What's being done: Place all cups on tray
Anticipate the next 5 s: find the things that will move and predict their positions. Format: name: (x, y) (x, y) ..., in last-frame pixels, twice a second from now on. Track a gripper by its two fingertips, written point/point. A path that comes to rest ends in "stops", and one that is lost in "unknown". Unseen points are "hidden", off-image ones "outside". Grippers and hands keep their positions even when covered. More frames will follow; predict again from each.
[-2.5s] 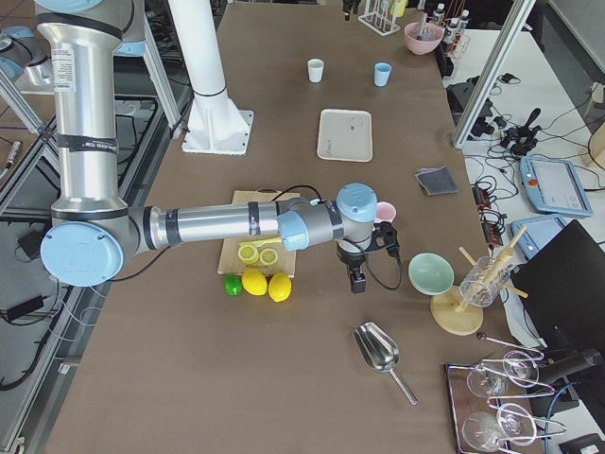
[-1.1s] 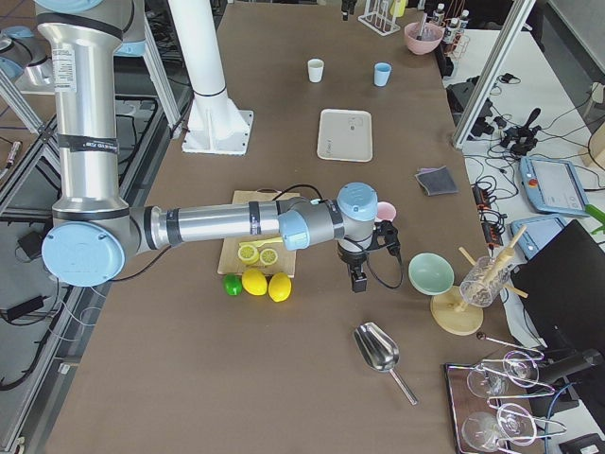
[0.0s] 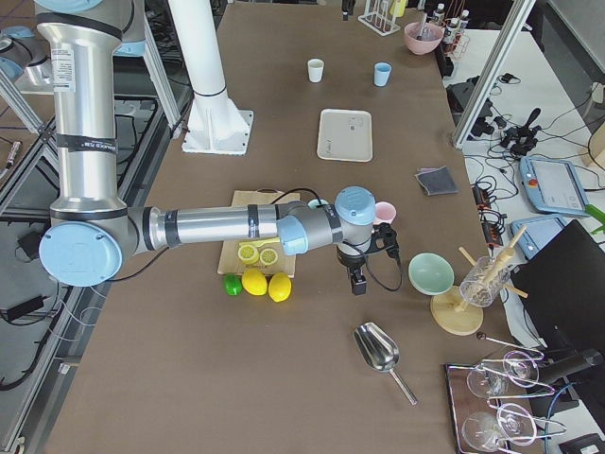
green cup: (319, 216) hidden hidden hidden (320, 213) (322, 207) (324, 200) (334, 177) (339, 155) (337, 145) (332, 144)
robot's left gripper: (349, 15)/(344, 20) (350, 14)/(345, 19) (351, 13)/(346, 19) (351, 13)/(347, 19) (350, 14)/(347, 20) (350, 16)/(347, 22) (346, 32)/(344, 39) (331, 46)/(328, 54) (321, 55)/(316, 63) (317, 62)/(315, 66) (324, 71)/(324, 71)
robot's right gripper: (347, 262)/(355, 290) (345, 257)/(355, 285) (342, 232)/(351, 259) (332, 209)/(336, 234) (323, 211)/(327, 232) (318, 214)/(322, 231) (321, 215)/(321, 216) (338, 179)/(338, 180) (342, 155)/(342, 156) (340, 147)/(340, 148) (332, 146)/(332, 147)

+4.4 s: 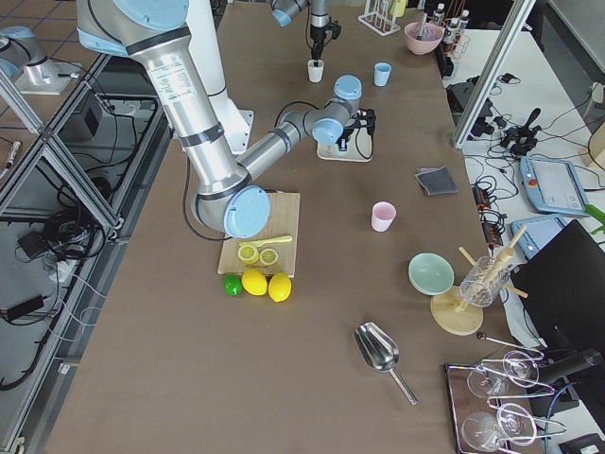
pink cup: (383, 217) (383, 217) (383, 217) (383, 217) (383, 217) (383, 217) (383, 217) (383, 217) (382, 206) (377, 181) (364, 149)
cream cup: (316, 70) (322, 75) hidden hidden hidden (336, 113) stops
robot's left gripper: (317, 61)/(314, 66) (322, 70)/(322, 70) (334, 85)/(334, 85) (335, 100)/(335, 100) (338, 103)/(337, 105) (353, 82)/(350, 92) (365, 63)/(361, 73) (371, 46)/(366, 56) (375, 46)/(371, 57) (381, 51)/(379, 61) (383, 57)/(381, 64)
robot's right gripper: (341, 148)/(341, 148) (333, 146)/(333, 147) (330, 143)/(330, 150) (347, 137)/(347, 157) (362, 169)/(364, 191) (377, 204)/(378, 227) (383, 219)/(383, 240) (379, 215)/(379, 235) (377, 214)/(377, 219) (379, 178)/(379, 179) (363, 149)/(363, 150)

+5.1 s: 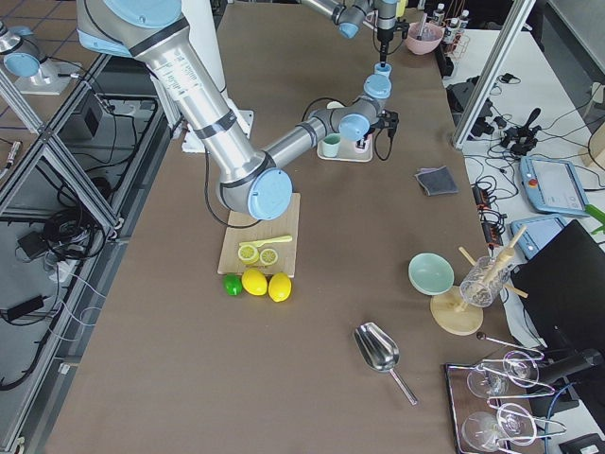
blue cup: (382, 74) hidden hidden hidden hidden (358, 115) stops
robot's left gripper: (382, 59)/(381, 66) (381, 70)/(380, 71) (375, 89)/(375, 89) (360, 105)/(360, 105) (361, 99)/(360, 104) (365, 64)/(363, 72) (360, 33)/(356, 40) (350, 15)/(345, 22) (344, 12)/(340, 20) stops
robot's right gripper: (359, 145)/(359, 146) (353, 142)/(353, 143) (354, 139)/(354, 145) (362, 128)/(361, 147) (370, 134)/(369, 154) (381, 166)/(382, 189) (376, 209)/(380, 235) (363, 241)/(367, 269) (359, 253)/(363, 283) (359, 259)/(363, 289) (359, 261)/(362, 291)

